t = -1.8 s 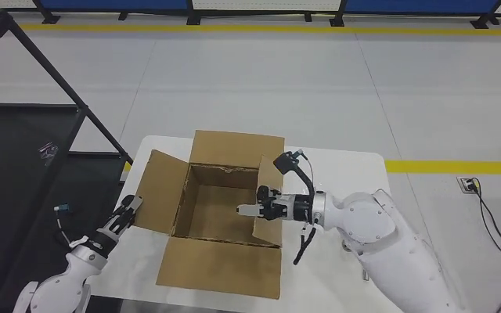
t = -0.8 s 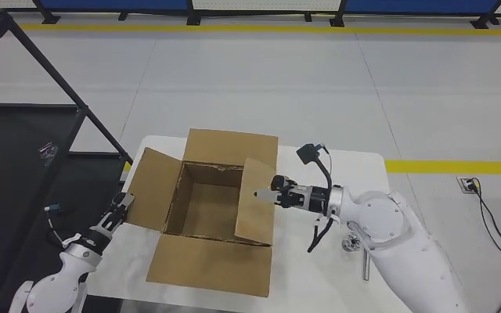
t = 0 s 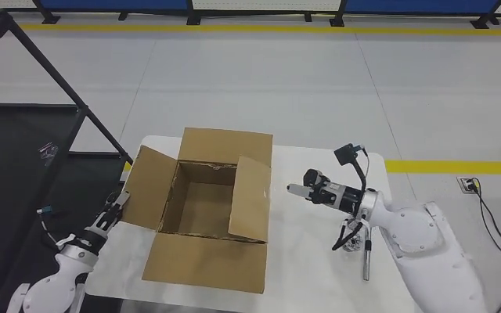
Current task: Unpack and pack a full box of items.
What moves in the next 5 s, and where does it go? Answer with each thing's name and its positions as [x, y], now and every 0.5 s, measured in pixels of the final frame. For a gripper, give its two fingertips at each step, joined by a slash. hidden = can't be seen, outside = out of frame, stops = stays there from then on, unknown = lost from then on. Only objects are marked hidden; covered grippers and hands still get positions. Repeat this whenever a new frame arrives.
robot's left gripper: [124, 195]/[127, 191] [93, 199]/[98, 184] [105, 192]/[112, 181] [116, 194]/[120, 187] [101, 192]/[102, 181] [100, 193]/[100, 180] [99, 193]/[100, 181] [96, 196]/[96, 183] [92, 197]/[92, 185] [90, 199]/[89, 187] [90, 200]/[90, 189]
robot's right gripper: [288, 189]/[306, 177] [358, 215]/[380, 195] [393, 231]/[423, 220] [376, 238]/[423, 233] [364, 245]/[413, 245] [369, 241]/[397, 245] [363, 242]/[385, 246] [360, 241]/[382, 247] [361, 242]/[378, 247] [361, 242]/[375, 247] [365, 244]/[374, 247]

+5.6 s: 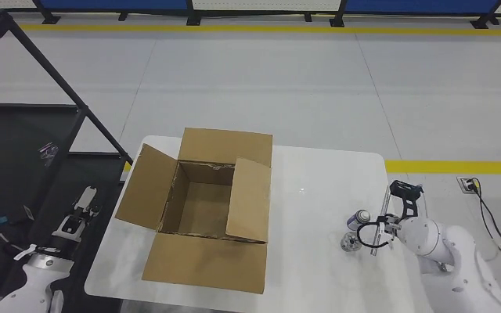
long metal rod: [381, 221] [365, 193] [351, 186] [306, 185] [230, 184] [198, 192] [201, 203] [205, 211] [207, 215] stops
robot's left gripper: [91, 200]/[91, 188] [86, 201]/[84, 189] [86, 198]/[81, 185] [92, 194]/[91, 180] [80, 204]/[75, 190] [80, 205]/[75, 192] [83, 206]/[78, 192] [83, 206]/[78, 192] [82, 205]/[77, 191] [86, 203]/[83, 189] [91, 199]/[89, 185]
robot's right gripper: [380, 219]/[382, 220] [359, 189]/[361, 189] [347, 187]/[349, 187] [315, 184]/[317, 184] [215, 180]/[216, 179] [191, 185]/[192, 185] [196, 203]/[198, 202] [206, 212]/[207, 211] [199, 218]/[210, 209] [172, 206]/[186, 193] [159, 193]/[176, 170]

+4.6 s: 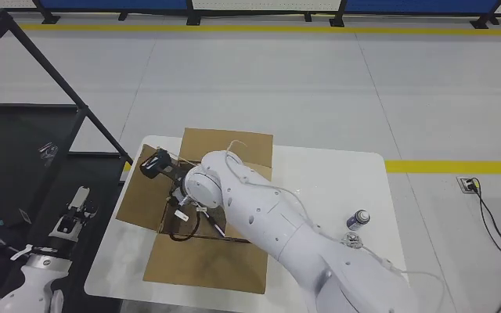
round silver metal part: [351, 243] hidden [351, 243] [351, 243] [351, 243] [351, 243] [348, 243] [345, 241] [342, 225] [267, 186] hidden
robot's left gripper: [87, 202]/[84, 188] [92, 198]/[91, 184] [94, 196]/[95, 182] [102, 195]/[107, 181] [105, 193]/[111, 179] [104, 193]/[109, 178] [103, 193]/[110, 178] [101, 193]/[107, 179] [101, 192]/[107, 177] [101, 194]/[105, 179] [80, 205]/[75, 189]
robot's right gripper: [166, 203]/[181, 188] [164, 195]/[183, 166] [248, 213]/[282, 175] [332, 238]/[376, 230] [330, 243]/[373, 245] [328, 242]/[367, 246] [332, 244]/[364, 248] [337, 243]/[357, 246] [332, 230]/[353, 231] [263, 183]/[283, 172] [207, 197]/[220, 180]

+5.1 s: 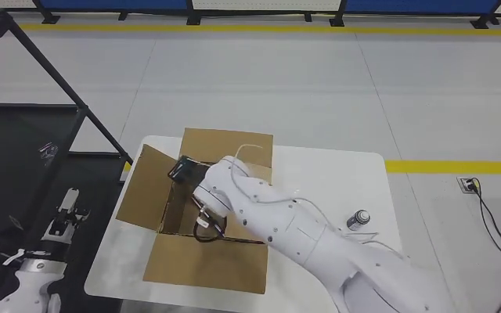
robot's left gripper: [79, 205]/[73, 190] [85, 203]/[82, 187] [92, 201]/[91, 186] [91, 203]/[90, 188] [88, 203]/[86, 188] [88, 203]/[86, 189] [90, 203]/[88, 188] [93, 202]/[93, 188] [97, 199]/[99, 185] [103, 196]/[108, 182] [103, 196]/[108, 182]
robot's right gripper: [207, 201]/[220, 184] [206, 206]/[219, 190] [211, 216]/[225, 202] [209, 217]/[223, 201] [204, 220]/[225, 196] [197, 217]/[218, 192] [170, 209]/[193, 178] [187, 198]/[227, 167] [269, 206]/[323, 195] [350, 222]/[405, 241] [343, 214]/[389, 230]

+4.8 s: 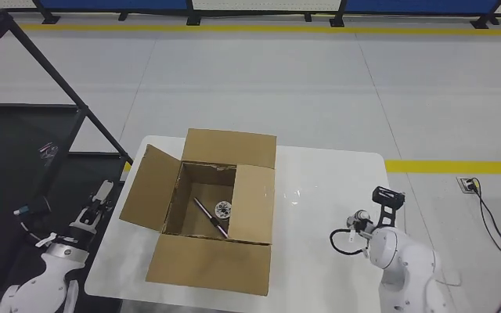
small spray can: [358, 221] [358, 221] [358, 221] [293, 204] [229, 188] hidden hidden hidden hidden hidden hidden
robot's left gripper: [104, 196]/[109, 182] [100, 198]/[104, 184] [95, 197]/[98, 183] [98, 195]/[101, 181] [91, 200]/[90, 185] [85, 202]/[81, 187] [88, 202]/[85, 187] [90, 202]/[89, 187] stops
robot's right gripper: [346, 218]/[394, 236] [340, 209]/[377, 222] [349, 211]/[360, 215] [322, 177]/[334, 178] [219, 167]/[231, 159] [195, 191]/[203, 181] [201, 202]/[210, 193] [197, 199]/[206, 191] [199, 202]/[212, 191] [195, 208]/[218, 188] [171, 199]/[208, 170]

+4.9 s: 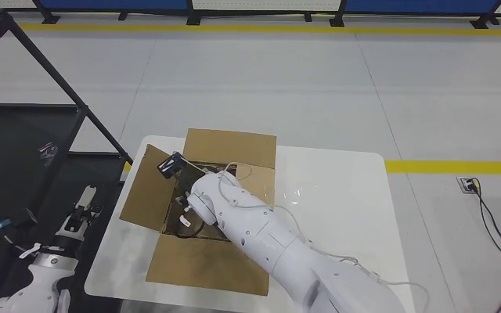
robot's left gripper: [91, 202]/[91, 187] [96, 202]/[97, 187] [106, 202]/[110, 190] [137, 204]/[148, 203] [175, 204]/[192, 210] [189, 206]/[210, 209] [187, 201]/[207, 202] [190, 203]/[212, 202] [188, 202]/[211, 201] [176, 194]/[195, 193] [130, 211]/[144, 206]
robot's right gripper: [175, 203]/[210, 173] [167, 189]/[206, 162] [168, 190]/[208, 163] [184, 192]/[226, 167] [188, 190]/[229, 167] [219, 172]/[249, 166] [265, 129]/[284, 149] [268, 126]/[284, 149] [269, 125]/[272, 146] [264, 130]/[267, 140] [263, 140]/[268, 143]

